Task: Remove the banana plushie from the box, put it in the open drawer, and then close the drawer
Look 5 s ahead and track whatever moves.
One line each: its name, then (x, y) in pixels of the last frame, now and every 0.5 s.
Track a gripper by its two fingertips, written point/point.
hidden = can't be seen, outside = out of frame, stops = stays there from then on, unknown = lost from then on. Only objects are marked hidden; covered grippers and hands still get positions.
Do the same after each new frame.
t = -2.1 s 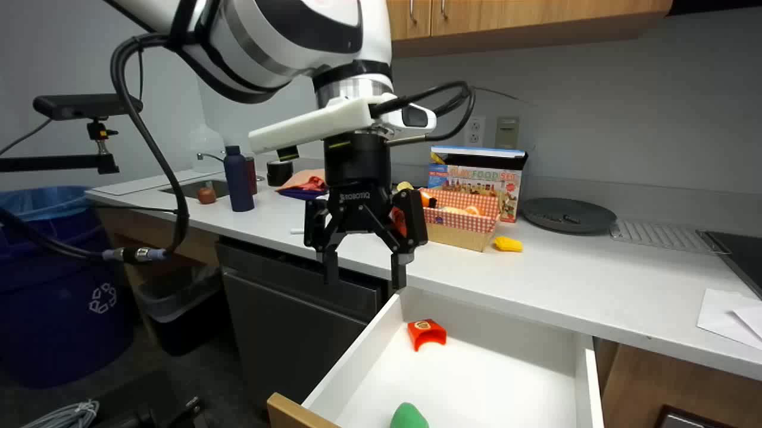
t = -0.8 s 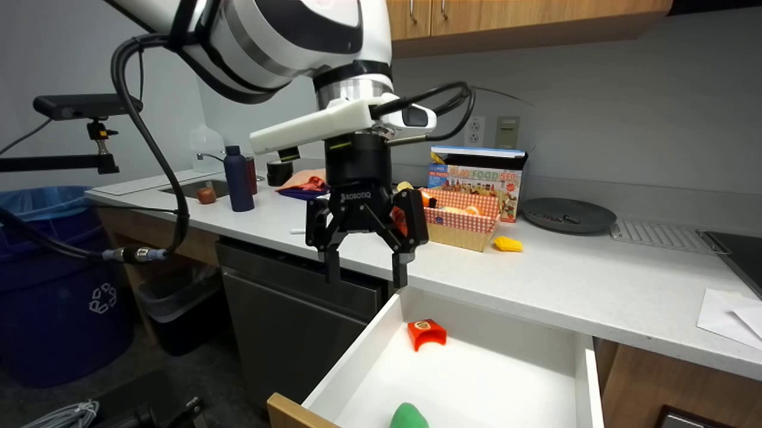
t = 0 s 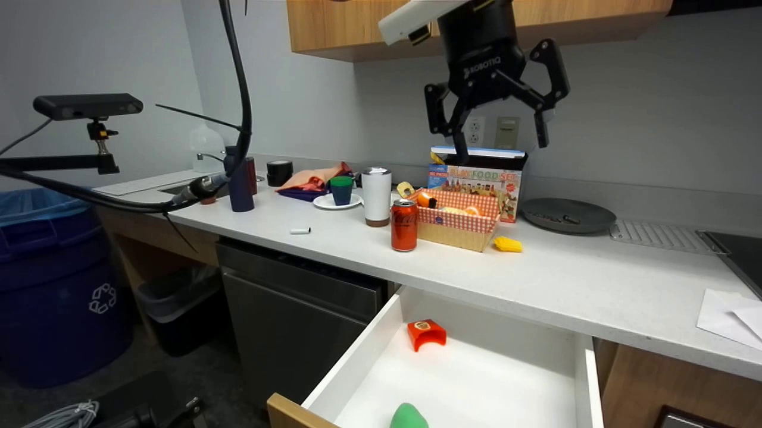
yellow banana plushie: (456, 213) (456, 213) (456, 213) (456, 213) (456, 213) (456, 213) (456, 213) (456, 213) (456, 213) (457, 204) (457, 195)
gripper: (542, 147)/(468, 162) (500, 150)/(438, 159) (429, 130)/(388, 133) (429, 130)/(389, 132) (435, 153)/(399, 155) (450, 179)/(417, 179) (466, 202)/(434, 202) (472, 218)/(441, 217) (464, 218)/(446, 217) (458, 201)/(458, 201) (461, 173)/(461, 173)

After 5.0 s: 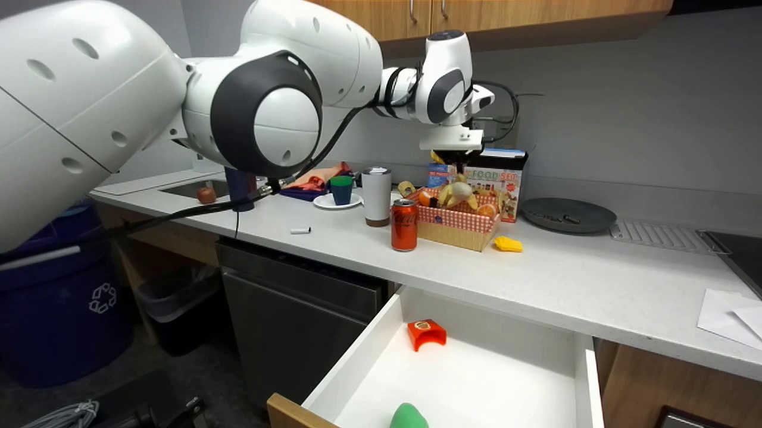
yellow banana plushie: (457, 195) (477, 164) (499, 180) (500, 250) (469, 341) (454, 410) (454, 410) (454, 410) (454, 410) hidden hidden
gripper: (461, 173)/(461, 173) (479, 138)/(479, 138) (502, 151)/(502, 151) (509, 217)/(508, 217) (475, 303)/(465, 296) (472, 303)/(437, 280) (471, 303)/(435, 279) (471, 282)/(429, 262) (460, 306)/(420, 289) (450, 382)/(409, 351) outside/(391, 408)

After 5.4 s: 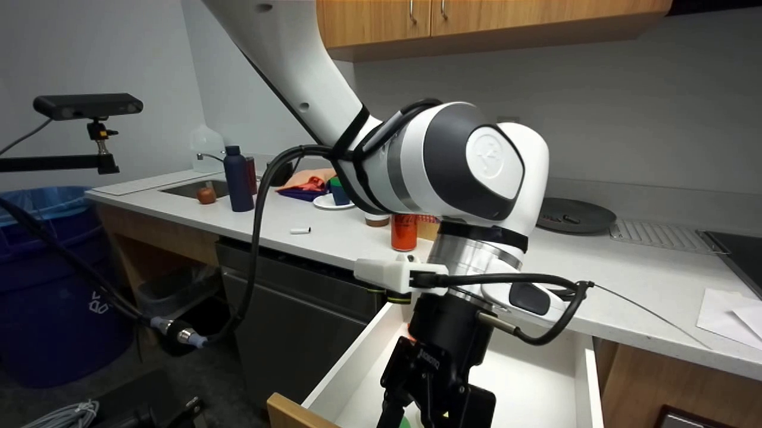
gripper: outside outside outside (371, 287)/(349, 285) (373, 271)/(351, 275) (407, 296)/(382, 289) (415, 400)/(392, 370) outside outside outside outside/(373, 398)

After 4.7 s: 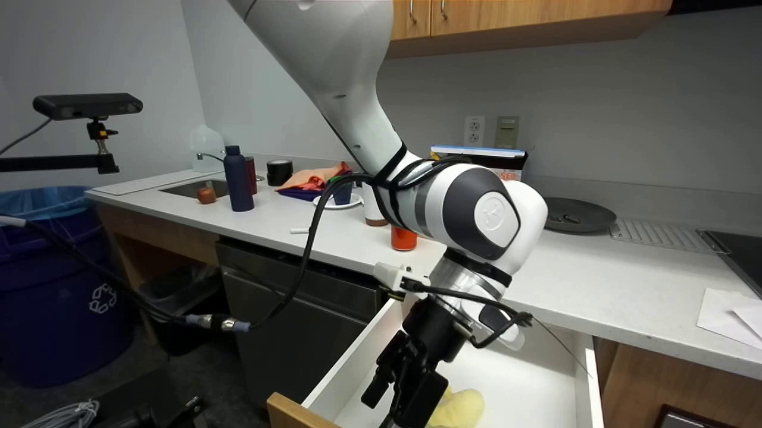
yellow banana plushie: (454, 410) (454, 410) (454, 410) (454, 410) (454, 410) (455, 406) (457, 399) (472, 349) (482, 321) (485, 318) (487, 316)
white drawer with wooden front: (450, 383) (450, 383) (450, 383) (450, 383) (450, 383) (451, 381) (454, 379) (471, 367) (487, 354) stops
green plush toy: hidden hidden hidden (395, 424) hidden hidden (408, 420) (432, 358) (446, 326) hidden hidden
gripper: outside/(365, 408) outside/(375, 402) outside/(375, 400) (361, 322)/(359, 317) outside/(367, 414) outside outside (369, 380)/(387, 363) (387, 343)/(401, 324) (426, 360)/(438, 331) (448, 389)/(453, 340)

